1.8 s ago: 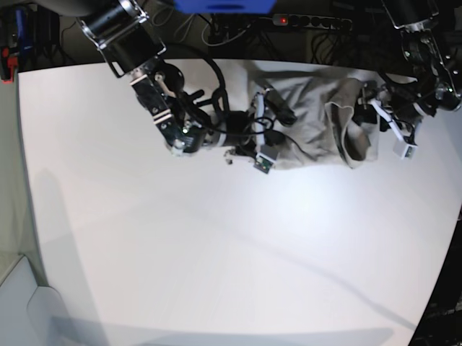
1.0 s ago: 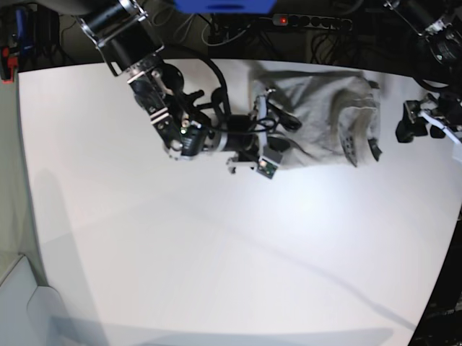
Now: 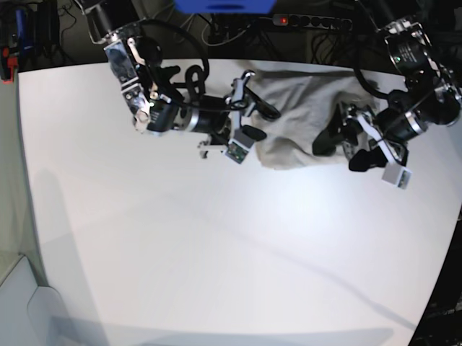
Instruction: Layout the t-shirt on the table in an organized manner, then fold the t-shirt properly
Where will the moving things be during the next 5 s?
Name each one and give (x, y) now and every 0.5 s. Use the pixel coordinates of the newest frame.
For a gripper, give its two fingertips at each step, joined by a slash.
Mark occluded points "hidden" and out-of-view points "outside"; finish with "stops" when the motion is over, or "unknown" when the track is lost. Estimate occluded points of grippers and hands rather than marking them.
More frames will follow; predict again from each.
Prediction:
grey t-shirt: (315, 118) (315, 118) (315, 118) (315, 118) (315, 118) (320, 121) (327, 127) (334, 132) (339, 136) (344, 140) (347, 143)
robot's left gripper: (350, 167)/(317, 151) (394, 165)/(362, 156) (386, 163)/(356, 159) (367, 165)/(338, 159) (359, 164)/(348, 162) (358, 164)/(356, 164) (380, 173)/(378, 173) (390, 175)/(388, 175) (396, 192)/(394, 192) (394, 193)/(389, 194) (424, 215)/(394, 217)

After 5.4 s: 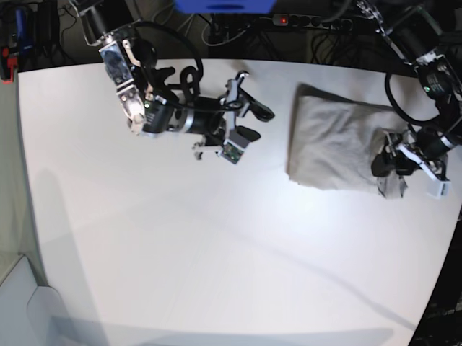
grey t-shirt: (347, 143) (347, 143) (347, 144) (346, 145) (343, 148) (336, 152) (302, 163) (262, 172) (246, 173) stops
robot's left gripper: (398, 174)/(376, 174) (378, 181)/(369, 183) (402, 212)/(383, 212) (409, 169)/(382, 165) (396, 172)/(371, 169) (361, 176)/(358, 174) (321, 207)/(319, 202) (242, 202)/(240, 197) (245, 207)/(243, 203) (240, 207)/(237, 202) (279, 268)/(253, 229)
robot's right gripper: (270, 117)/(259, 135) (263, 115)/(252, 133) (261, 114)/(249, 132) (261, 115)/(249, 133) (260, 114)/(249, 132) (256, 112)/(245, 130) (185, 152)/(169, 165) (117, 133)/(99, 141) (123, 129)/(105, 138) (123, 125)/(105, 134) (130, 124)/(112, 133)

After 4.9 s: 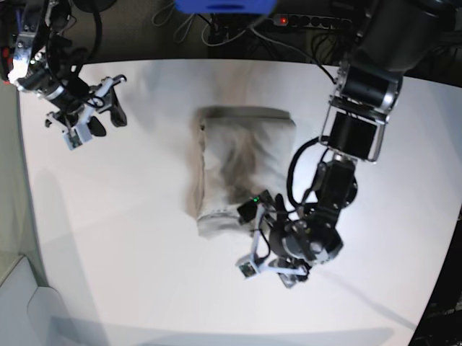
robot's left gripper: (269, 257)/(245, 217) (398, 258)/(358, 234) outside/(452, 126) outside outside outside outside outside (422, 72)/(383, 57) (354, 28)/(321, 12) (329, 18)/(298, 11)
robot's right gripper: (126, 125)/(108, 134) (178, 148)/(165, 158) (261, 150)/(261, 150) (246, 142)/(245, 142) (239, 153)/(239, 153) (233, 178)/(232, 179) (223, 176)/(223, 176) (170, 126)/(169, 127) (103, 64)/(102, 65) (86, 54)/(85, 54) (86, 46)/(85, 46)

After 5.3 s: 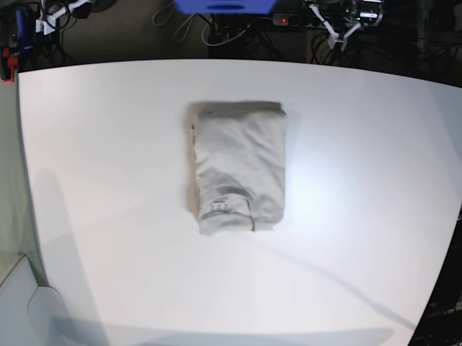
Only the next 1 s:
robot's left gripper: (333, 19)/(301, 13) (304, 14)/(271, 10) (299, 13)/(270, 11)
robot's right gripper: (88, 17)/(87, 17) (142, 8)/(141, 8) (162, 3)/(161, 3)

